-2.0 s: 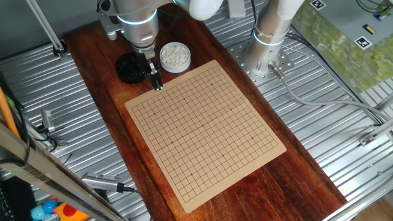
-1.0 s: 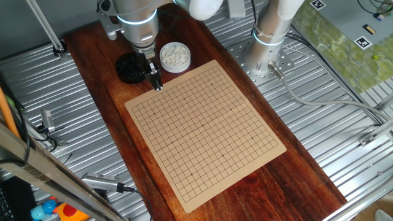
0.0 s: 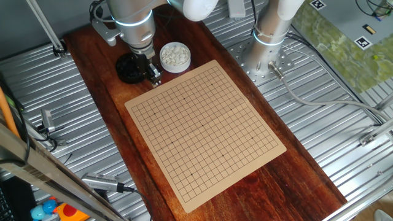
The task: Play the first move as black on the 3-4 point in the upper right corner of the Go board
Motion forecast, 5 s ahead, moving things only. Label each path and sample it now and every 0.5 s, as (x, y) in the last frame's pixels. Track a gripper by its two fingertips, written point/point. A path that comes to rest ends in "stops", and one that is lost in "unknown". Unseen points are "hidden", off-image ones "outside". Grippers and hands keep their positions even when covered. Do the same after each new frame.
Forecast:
robot gripper: (155, 87)/(160, 83) (153, 83)/(158, 80) (152, 83)/(158, 79) (152, 83)/(158, 79) (152, 83)/(158, 79) (152, 83)/(158, 79) (152, 83)/(158, 79) (152, 83)/(158, 79) (151, 83)/(157, 79) (148, 81)/(154, 77) (138, 77)/(144, 73)

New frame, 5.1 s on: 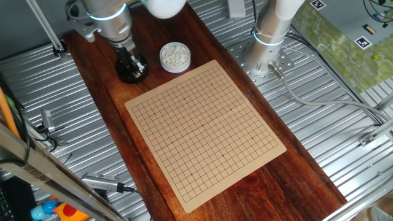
robot gripper: (136, 76)/(142, 72) (126, 73)/(132, 70) (120, 72)/(124, 68) (119, 68)/(123, 64) (119, 65)/(124, 61) (119, 63)/(124, 59) stops

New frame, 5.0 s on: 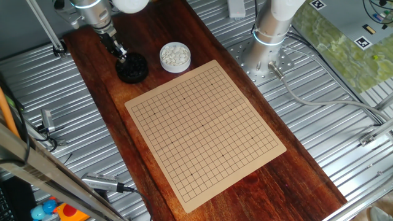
robot gripper: (122, 62)/(126, 59) (121, 62)/(125, 59) (120, 63)/(124, 60) (118, 65)/(122, 62) (119, 66)/(123, 63) (124, 66)/(128, 63) (125, 68)/(129, 65) (128, 68)/(131, 65) stops

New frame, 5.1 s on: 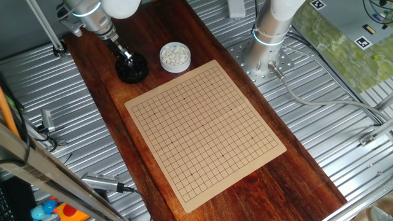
black Go stone: (131, 66) (131, 66) (131, 66) (131, 66) (131, 66) (131, 66) (131, 66) (127, 67) (122, 68) (120, 72) (120, 83)
robot gripper: (129, 66)/(133, 63) (127, 66)/(131, 63) (128, 66)/(131, 63) (129, 67)/(133, 64) (130, 67)/(133, 64) (130, 67)/(134, 64) (130, 68)/(134, 64) (126, 68)/(129, 65) (121, 69)/(125, 66) (119, 73)/(122, 71) (119, 84)/(122, 81)

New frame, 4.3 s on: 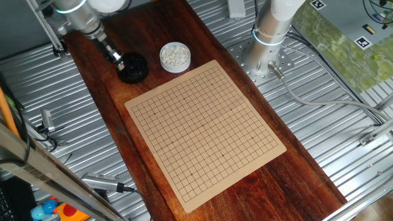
black Go stone: (120, 68) (120, 79) (120, 89) (120, 98) (122, 97) (123, 97) (123, 97) (123, 97) (123, 97) (129, 98) (135, 98)
robot gripper: (119, 69)/(122, 66) (119, 80)/(122, 77) (119, 90)/(123, 87) (119, 98)/(123, 96) (121, 98)/(125, 95) (122, 98)/(126, 95) (122, 98)/(127, 95) (122, 98)/(127, 95) (122, 98)/(127, 95) (128, 98)/(132, 96) (134, 99)/(137, 97)

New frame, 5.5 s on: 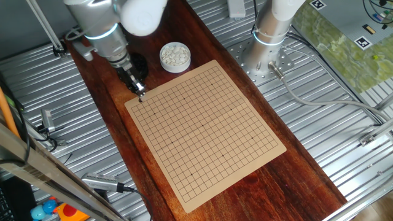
black Go stone: (141, 100) (143, 104) (144, 107) (146, 107) (147, 109) stops
robot gripper: (140, 101)/(144, 98) (142, 105)/(146, 102) (143, 107)/(147, 105) (144, 108)/(148, 106) (146, 110)/(150, 107) (148, 110)/(152, 108) (150, 110)/(154, 107) (150, 110)/(154, 107) (149, 110)/(155, 107) (147, 109)/(153, 107) (146, 109)/(151, 106)

